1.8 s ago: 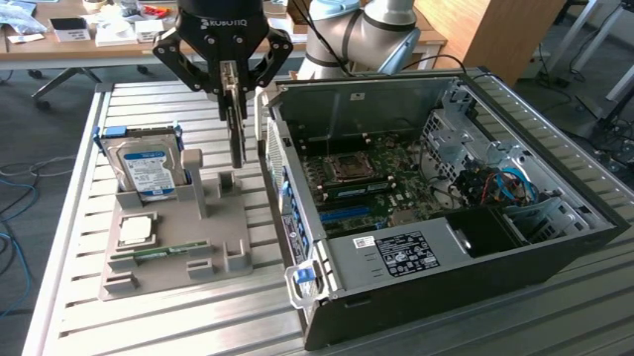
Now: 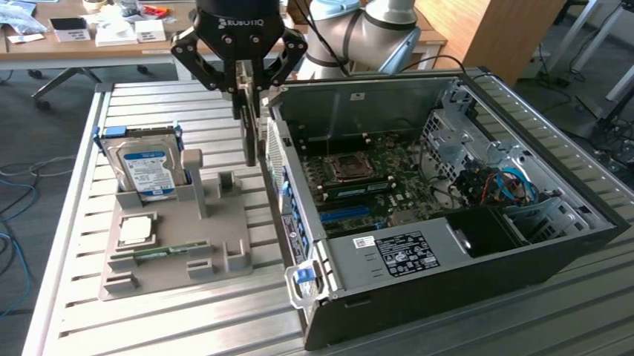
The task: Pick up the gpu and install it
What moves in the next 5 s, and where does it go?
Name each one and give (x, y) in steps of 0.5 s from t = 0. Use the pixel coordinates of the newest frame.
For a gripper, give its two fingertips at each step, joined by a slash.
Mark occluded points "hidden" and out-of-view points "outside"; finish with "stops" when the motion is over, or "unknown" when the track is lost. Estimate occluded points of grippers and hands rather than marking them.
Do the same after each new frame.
graphics card: (248, 116) (254, 115) (260, 115) (267, 114) (273, 113) (279, 113) (285, 112) (292, 112) (299, 111) (306, 111) (312, 110)
gripper: (253, 115)/(239, 117) (257, 115)/(243, 116) (262, 115)/(248, 116) (269, 114)/(255, 115) (276, 113)/(263, 114) (282, 112)/(268, 113) (288, 112)/(274, 113) (294, 111)/(280, 112) (301, 110)/(287, 111) (307, 109)/(294, 110) (313, 109)/(300, 110)

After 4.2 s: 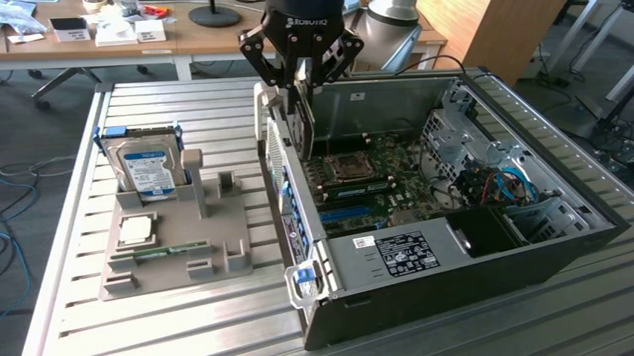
graphics card: (302, 111) (308, 111) (314, 110) (320, 109) (323, 109) (325, 109) (327, 109) (329, 108) (331, 108) (333, 108) (337, 108)
gripper: (303, 110)/(290, 111) (310, 109)/(296, 110) (315, 109)/(302, 110) (321, 108)/(308, 109) (326, 108)/(313, 108) (326, 108)/(313, 108) (326, 107)/(313, 108) (329, 107)/(317, 108) (334, 107)/(321, 108) stops

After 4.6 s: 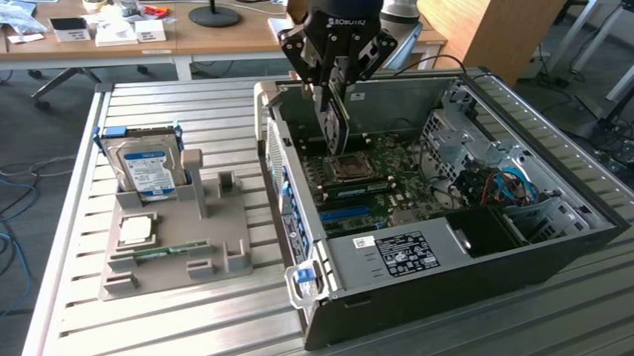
graphics card: (334, 108) (338, 108) (342, 107) (346, 107) (351, 106) (357, 106) (362, 105) (367, 104) (372, 104) (377, 103) (383, 102)
gripper: (334, 107)/(322, 108) (336, 106)/(324, 107) (341, 106)/(328, 107) (346, 105)/(334, 106) (352, 105)/(340, 106) (357, 104)/(345, 105) (363, 104)/(350, 105) (368, 103)/(356, 104) (374, 102)/(362, 103) (379, 102)/(368, 103) (385, 101)/(374, 102)

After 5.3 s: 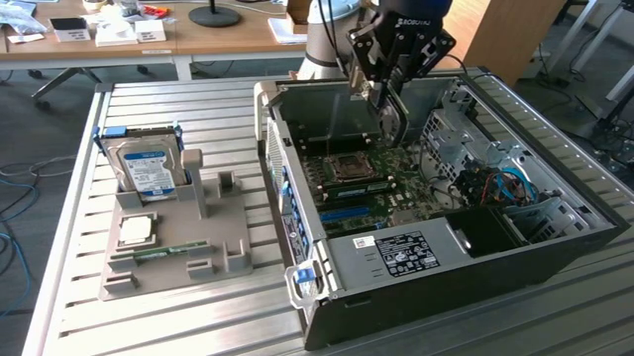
graphics card: (386, 102) (391, 101) (397, 100) (402, 100) (406, 99) (409, 98) (413, 98) (415, 98) stops
gripper: (389, 101)/(377, 102) (395, 100)/(383, 101) (400, 100)/(389, 101) (405, 99)/(394, 100) (410, 99)/(399, 100) (415, 98)/(404, 99) (419, 98)/(408, 99) (419, 98)/(408, 99) (419, 98)/(408, 99) (422, 98)/(411, 98) (425, 97)/(414, 98)

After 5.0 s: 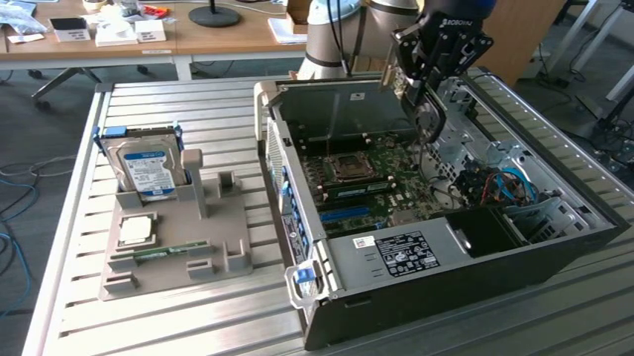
graphics card: (420, 97) (424, 96) (427, 95) (431, 95) (432, 95) (433, 95) (436, 94) (439, 93) (442, 93) (445, 92) (449, 92)
gripper: (425, 97)/(414, 98) (429, 97)/(418, 98) (433, 96)/(422, 97) (436, 96)/(425, 97) (436, 96)/(426, 97) (437, 96)/(426, 97) (441, 96)/(431, 96) (445, 95)/(435, 96) (449, 95)/(438, 96) (452, 94)/(442, 95) (455, 94)/(445, 95)

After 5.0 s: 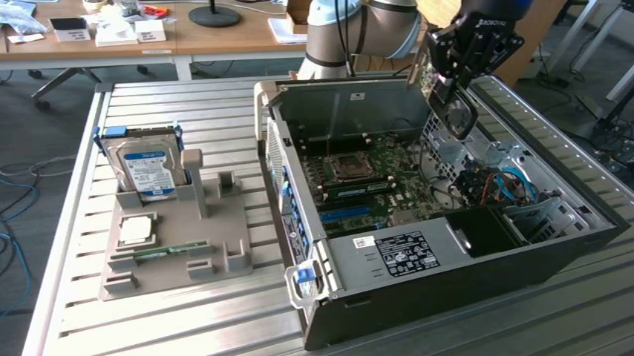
graphics card: (449, 92) (453, 92) (458, 91) stops
gripper: (455, 94)/(445, 95) (460, 94)/(450, 94) (466, 93)/(456, 94) (472, 92)/(462, 93) stops

